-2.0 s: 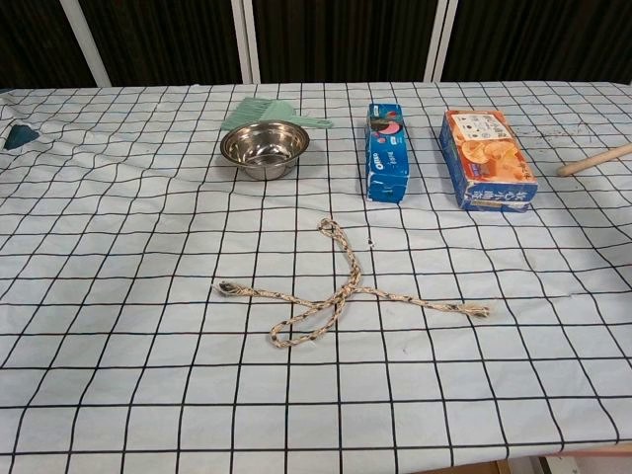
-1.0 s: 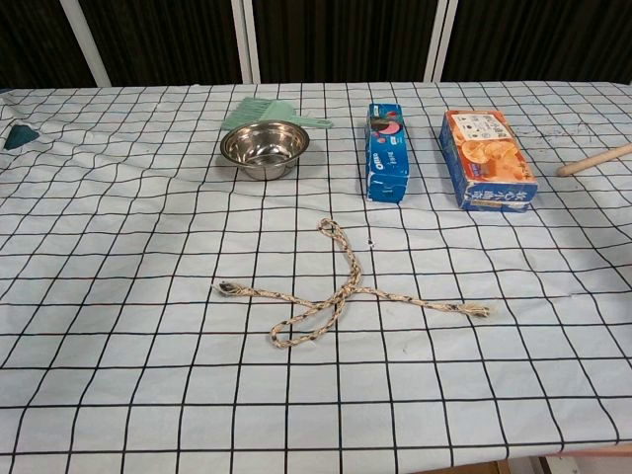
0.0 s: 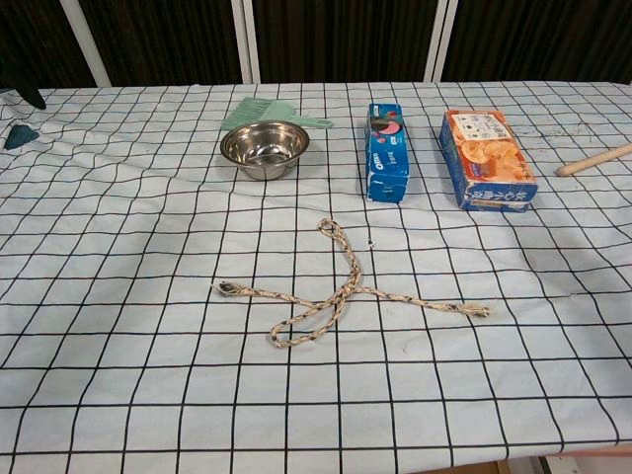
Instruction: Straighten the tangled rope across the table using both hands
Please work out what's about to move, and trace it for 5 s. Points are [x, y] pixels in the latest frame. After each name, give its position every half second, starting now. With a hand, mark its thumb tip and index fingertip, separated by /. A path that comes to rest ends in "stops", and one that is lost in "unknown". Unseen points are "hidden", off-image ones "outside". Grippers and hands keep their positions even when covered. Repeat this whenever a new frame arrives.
left robot hand: [0, 180]/[43, 108] [13, 204]/[74, 133] [35, 223]/[101, 154] [39, 217]/[104, 149] [37, 217]/[101, 149] [37, 223]/[102, 156] [36, 222]/[101, 156] [35, 221]/[100, 156] [74, 228]/[126, 181] [160, 258]/[210, 221] [202, 287]/[246, 253]
right robot hand: outside [529, 305]/[498, 268] [492, 313]/[471, 282] [457, 304]/[449, 284] [456, 311]/[456, 298] [452, 310]/[457, 301] [450, 310]/[455, 302] [449, 310]/[454, 303] [455, 305]/[459, 297] [459, 296]/[463, 288] [460, 290]/[465, 282]

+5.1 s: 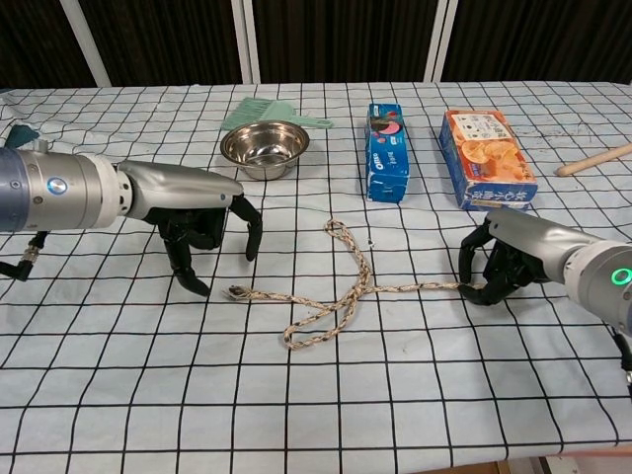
beige braided rope: [357, 289] [360, 289] [363, 290] [361, 290] [361, 290] [361, 290] [360, 289] [358, 289] [357, 289] [357, 288] [363, 254]
left robot hand: [207, 292]/[250, 259] [227, 311]/[264, 279] [256, 307]/[284, 278] [267, 301]/[286, 279] [263, 304]/[277, 286] [263, 303]/[273, 288] [264, 299]/[269, 288] [263, 295]/[269, 286] [263, 293]/[269, 285] [264, 286]/[269, 278] [244, 251]/[248, 243]
right robot hand: [460, 288]/[465, 281] [462, 284]/[468, 277] [465, 286]/[470, 279] [462, 289]/[468, 282] [461, 290]/[467, 283] [460, 291]/[466, 284] [459, 292]/[465, 285] [458, 292]/[464, 285] [457, 291]/[463, 284] [456, 286]/[461, 279] [505, 260]/[510, 253]

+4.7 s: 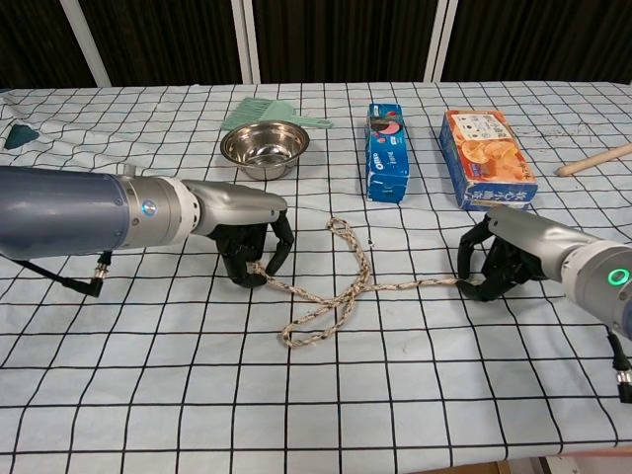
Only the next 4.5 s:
beige braided rope: [357, 286] [367, 232] [375, 216] [372, 239] [368, 246] [371, 248] stops
left robot hand: [264, 280]/[269, 273] [230, 231]/[235, 223] [159, 199]/[164, 191] [101, 196]/[105, 187] [77, 203]/[80, 195] [84, 225]/[87, 217] [95, 243]/[98, 235] [97, 246]/[100, 236] [79, 219]/[104, 187] outside
right robot hand: [458, 284]/[463, 277] [536, 244]/[541, 236] outside outside outside outside outside outside outside outside

